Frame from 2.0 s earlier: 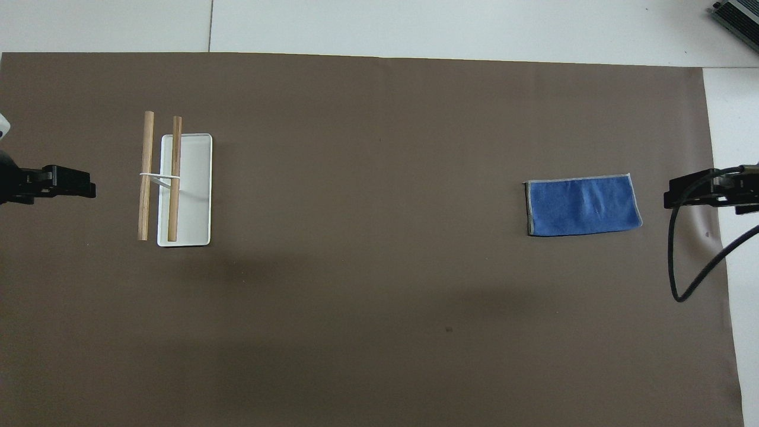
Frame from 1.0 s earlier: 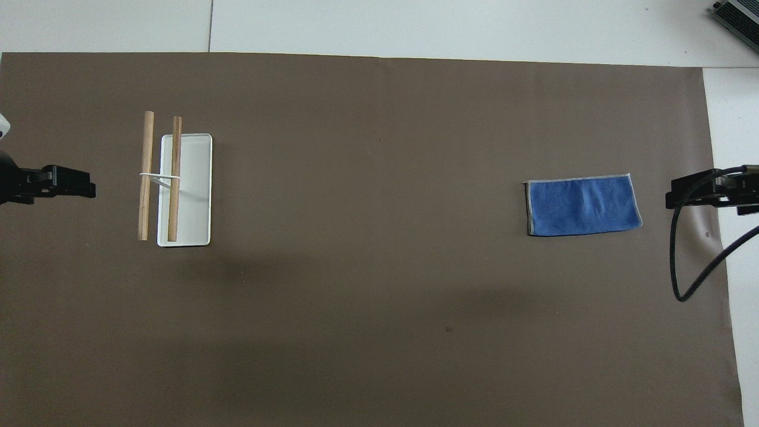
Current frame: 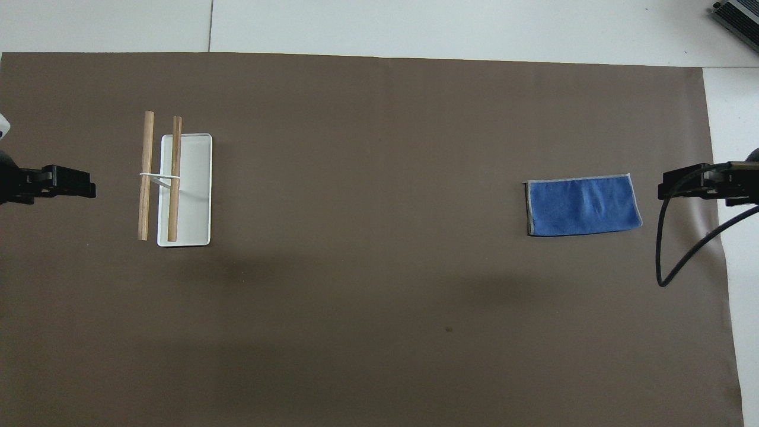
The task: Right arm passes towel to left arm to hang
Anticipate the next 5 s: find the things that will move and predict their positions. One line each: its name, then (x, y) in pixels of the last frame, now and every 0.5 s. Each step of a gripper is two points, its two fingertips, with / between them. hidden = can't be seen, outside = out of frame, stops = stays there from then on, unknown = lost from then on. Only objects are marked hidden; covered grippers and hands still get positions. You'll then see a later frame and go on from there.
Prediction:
blue towel: (582, 205) (582, 205) (582, 205) (582, 205) (582, 205) (581, 202) (575, 192) (561, 182) (514, 168) (455, 168) (408, 174)
robot's right gripper: (715, 193)/(653, 188) (676, 192)/(624, 192) (624, 193)/(581, 193) (609, 202)/(568, 203) (599, 203)/(570, 203) (591, 201)/(577, 201) (588, 187)/(586, 187) (573, 173)/(571, 173) (528, 163)/(527, 163) (465, 163)/(464, 162) (420, 166)/(419, 165)

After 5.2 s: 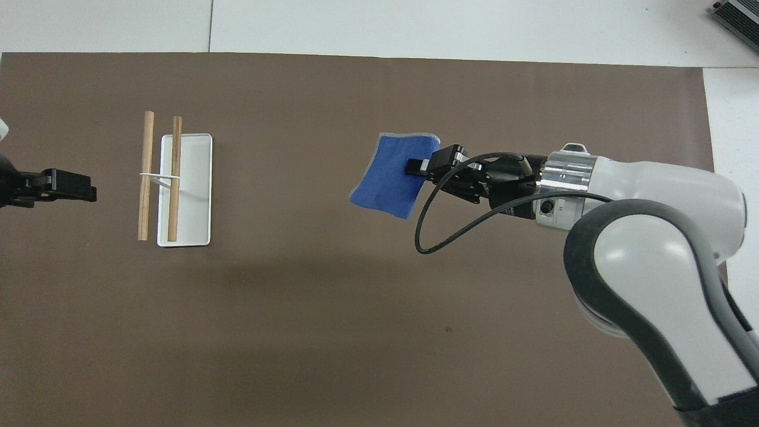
blue towel: (394, 176) (381, 179) (356, 187) (344, 184) (343, 183) (344, 183) (346, 183) (349, 183) (350, 183) (313, 196) (253, 184)
robot's left gripper: (90, 193)/(31, 199) (140, 186)/(91, 207) (210, 179)/(178, 225) (306, 162)/(295, 218) (299, 139)/(299, 196) (305, 139)/(307, 193) (330, 166)/(328, 212) (328, 180)/(327, 190) (326, 184)/(326, 186) (310, 176)/(309, 178) (251, 152)/(251, 154)
robot's right gripper: (407, 169)/(406, 168) (369, 180)/(368, 179) (359, 175)/(357, 174) (355, 177)/(353, 176) (355, 176)/(354, 175) (356, 175)/(355, 174) (356, 175)/(355, 174) (357, 175)/(356, 173) (357, 175)/(356, 174) (370, 181)/(351, 166) (428, 180)/(394, 159)

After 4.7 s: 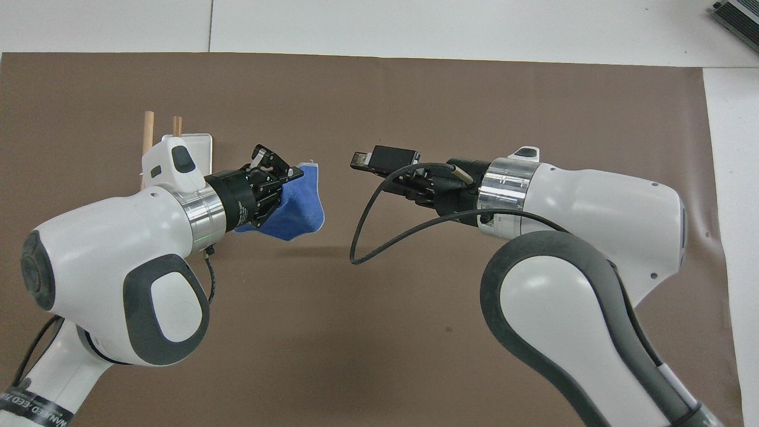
blue towel: (286, 205) (232, 173) (186, 172) (145, 165) (151, 171) (155, 174) (160, 177) (164, 179) (171, 179) stops
robot's left gripper: (298, 170)/(298, 172) (213, 143)/(213, 145) (147, 139)/(148, 141) (80, 132)/(81, 134) (87, 158)/(88, 159) (99, 183)/(99, 184) (111, 198)/(112, 200) (110, 186)/(115, 212) (99, 167)/(106, 211) (8, 156)/outside outside
robot's right gripper: (386, 182)/(357, 160) (448, 184)/(414, 164) (489, 204)/(450, 189) (546, 199)/(502, 190) (693, 190)/(631, 183) (722, 181)/(651, 178) (723, 187)/(653, 183) (727, 190)/(659, 182) stops

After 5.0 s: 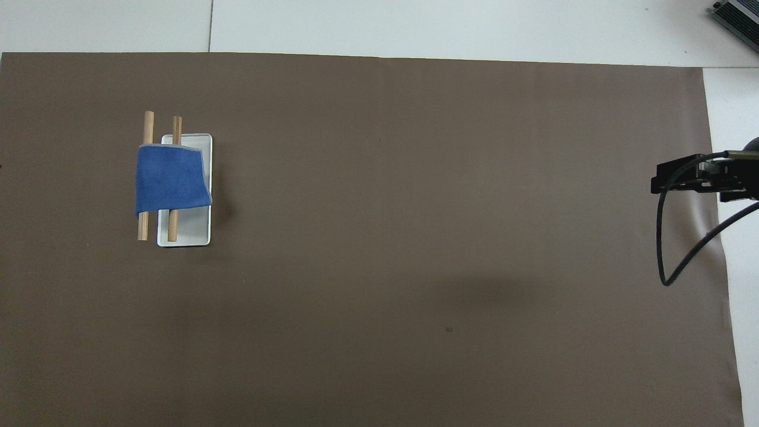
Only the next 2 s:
robot's left gripper: outside (66, 194)/outside (42, 208)/outside (49, 212)/outside (68, 214)/outside

